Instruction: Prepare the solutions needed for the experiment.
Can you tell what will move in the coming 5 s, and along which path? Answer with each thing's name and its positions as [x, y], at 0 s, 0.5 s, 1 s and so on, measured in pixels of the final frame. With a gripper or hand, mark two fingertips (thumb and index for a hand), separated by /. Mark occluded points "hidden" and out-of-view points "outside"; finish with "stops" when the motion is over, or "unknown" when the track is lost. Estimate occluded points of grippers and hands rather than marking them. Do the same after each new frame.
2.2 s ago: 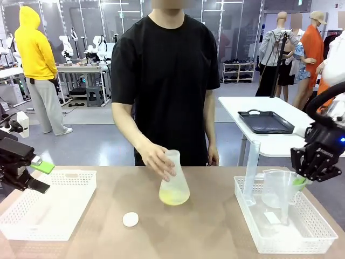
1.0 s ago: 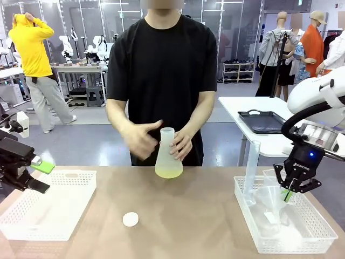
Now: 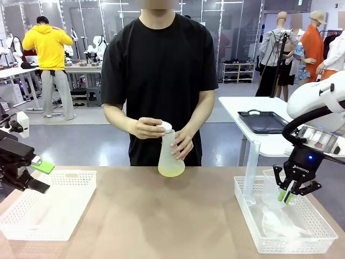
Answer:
conical flask with yellow liquid: [171, 154] [170, 153] [170, 152] [169, 154] [168, 159] [166, 171] [162, 193] [160, 202] stops
white screw cap: [164, 126] [166, 127] [167, 128] [166, 131] [164, 135] [162, 147] [160, 169] [160, 178] stops
hand on the left: [161, 122]/[164, 130] [161, 120]/[160, 124] [160, 118]/[156, 119] [161, 121]/[156, 124] [162, 129]/[157, 135] [162, 141]/[155, 151] [160, 160]/[148, 173] [148, 160]/[141, 166] [159, 155]/[155, 159] [185, 153]/[184, 157] [227, 172]/[229, 180]
hand on the right: [174, 134]/[171, 145] [174, 133]/[171, 144] [173, 133]/[170, 142] [172, 134]/[174, 143] [171, 138]/[182, 145] [177, 143]/[190, 149] [193, 152]/[198, 157] [198, 157]/[200, 161] [199, 152]/[201, 157] [205, 146]/[205, 151] [218, 146]/[215, 150]
robot's left gripper: [52, 172]/[47, 189] [52, 172]/[47, 189] [52, 172]/[47, 189] [52, 172]/[47, 189] [52, 172]/[47, 189] [52, 172]/[47, 189] [52, 172]/[47, 189] [52, 172]/[47, 189] [52, 172]/[47, 189] [57, 171]/[51, 189] [111, 152]/[104, 162]
robot's right gripper: [285, 204]/[280, 201] [285, 203]/[280, 201] [286, 188]/[282, 186] [261, 145]/[255, 136] [253, 142]/[245, 116] [252, 146]/[248, 120] stops

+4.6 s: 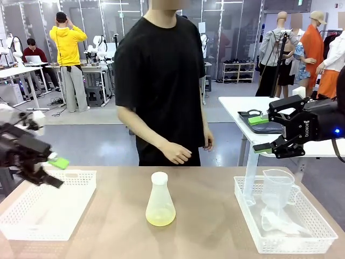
translucent plastic funnel: [280, 223] [280, 223] [279, 214] [278, 198] [269, 164] [264, 128] [268, 121] stops
white perforated basket: [282, 215] [282, 215] [281, 206] [278, 191] [269, 159] [262, 125] [266, 118] [269, 118] stops
translucent graduated cylinder: [251, 174] [251, 174] [250, 167] [249, 155] [246, 131] [243, 105] [249, 100] [256, 102] stops
clear plastic measuring jug: [278, 189] [278, 189] [276, 182] [273, 169] [266, 142] [259, 114] [263, 108] [268, 109] stops
hand on the left: [191, 153]/[190, 157] [235, 177]/[239, 185] [258, 186]/[264, 196] [266, 185]/[274, 194] [265, 162]/[271, 169] [258, 125]/[260, 131] [261, 115]/[263, 122] [264, 118]/[268, 125] [265, 125]/[270, 133] [265, 133]/[272, 140] [265, 133]/[272, 140]
hand on the right: [206, 145]/[206, 149] [221, 147]/[218, 150] [232, 147]/[231, 152] [239, 147]/[246, 153] [241, 131]/[251, 137] [240, 105]/[247, 110] [246, 100]/[252, 105] [250, 103]/[255, 108] [245, 106]/[250, 111] [241, 110]/[245, 114] [241, 110]/[245, 114]
robot's left gripper: [65, 169]/[59, 186] [119, 151]/[113, 159] [128, 159]/[125, 159] [129, 156]/[125, 157] [140, 158]/[140, 148] [145, 161]/[146, 150] [148, 163]/[150, 151] [153, 165]/[156, 152] [151, 169]/[154, 155] [148, 186]/[155, 172] [148, 191]/[157, 178]

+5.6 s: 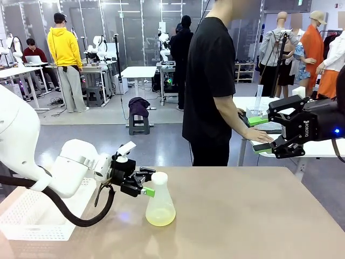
conical flask with yellow liquid: [160, 202] [160, 202] [160, 202] [159, 201] [158, 200] [154, 189] [139, 162] [92, 135] [47, 136] [35, 153] [39, 163]
white screw cap: [160, 178] [160, 178] [160, 178] [160, 176] [160, 175] [156, 163] [140, 136] [89, 109] [40, 109] [27, 128] [31, 138]
robot's left gripper: [156, 195]/[165, 182] [161, 197]/[170, 184] [166, 197]/[173, 186] [171, 193]/[175, 189] [174, 189]/[174, 188] [172, 184]/[174, 181] [159, 153]/[162, 150] [108, 117]/[110, 114] [53, 116]/[55, 113] [44, 139]/[46, 136] [49, 149]/[51, 146]

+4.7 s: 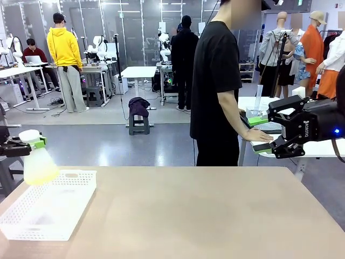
conical flask with yellow liquid: [38, 160] [40, 164] [45, 168] [53, 180] [54, 188] [53, 192] stops
white screw cap: [30, 135] [31, 140] [37, 144] [47, 156] [50, 167] [48, 170] stops
robot's left gripper: [47, 144]/[50, 141] [49, 149]/[51, 146] [53, 152]/[55, 149] [64, 169]/[67, 165] [63, 180]/[65, 175] [59, 184]/[64, 176] [47, 189]/[60, 173] [41, 188]/[55, 172] [42, 188]/[56, 172] [40, 188]/[54, 171] [24, 180]/[37, 165]

